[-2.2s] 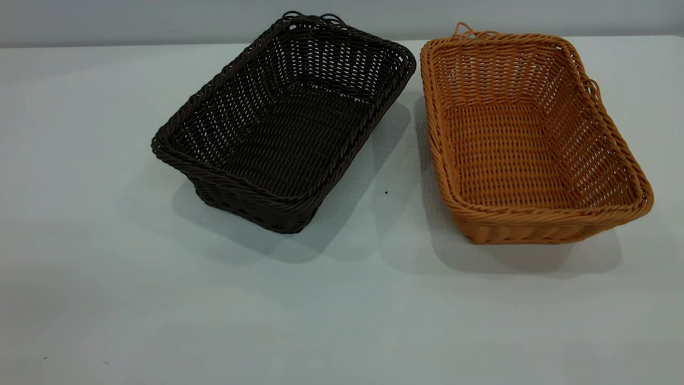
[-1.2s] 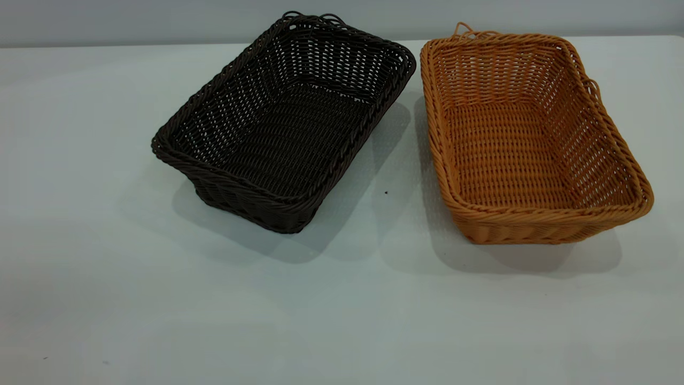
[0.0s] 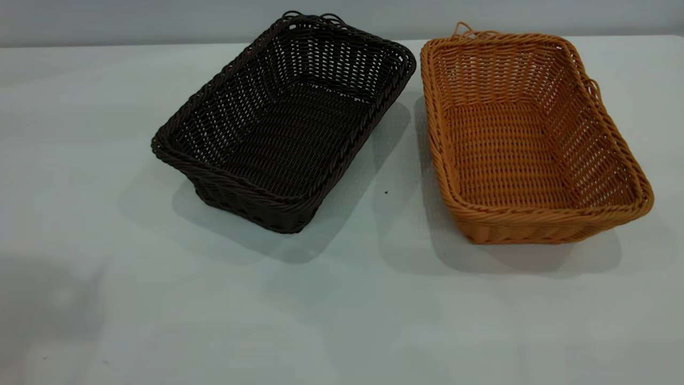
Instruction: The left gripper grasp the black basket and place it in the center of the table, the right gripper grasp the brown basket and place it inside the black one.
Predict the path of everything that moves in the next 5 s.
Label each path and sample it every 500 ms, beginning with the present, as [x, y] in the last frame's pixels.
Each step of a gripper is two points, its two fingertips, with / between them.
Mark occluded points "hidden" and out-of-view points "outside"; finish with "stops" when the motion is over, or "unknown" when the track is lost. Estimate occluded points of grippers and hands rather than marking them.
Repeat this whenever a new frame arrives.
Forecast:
black wicker basket: [284, 124] [284, 124] [284, 124] [283, 122] [260, 83] [236, 43] [218, 13] [217, 17] [234, 47] [274, 100] [319, 158]
brown wicker basket: [527, 139] [527, 139] [527, 139] [527, 139] [527, 139] [527, 139] [527, 139] [493, 126] [561, 43] [605, 6] [606, 8]
robot's left gripper: outside outside [224, 38]/[260, 48] [236, 62]/[265, 73] [237, 37]/[242, 39] outside outside outside outside [346, 62]/[347, 67] [385, 84]/[389, 111]
robot's right gripper: outside outside outside outside [625, 123]/[680, 167] [530, 150]/[561, 206] [531, 198]/[553, 238] [535, 204]/[546, 223] [626, 78]/[628, 83] outside outside

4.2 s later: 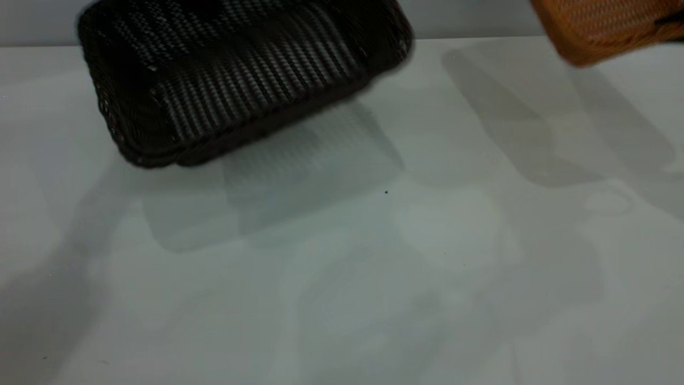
black wicker basket: [243, 61] [288, 118] [333, 176] [352, 199] stops
brown wicker basket: [604, 5] [605, 7] [607, 8] [507, 65] [366, 139] [340, 153] [353, 176] stops
robot's left gripper: outside [377, 96]/[378, 103] [363, 38]/[374, 68] outside outside outside outside outside outside outside outside
robot's right gripper: [666, 19]/[667, 25] outside outside [642, 80]/[645, 86] [525, 156]/[531, 159] [488, 165]/[493, 168] [481, 158]/[515, 171] [535, 5]/[588, 14] outside outside outside

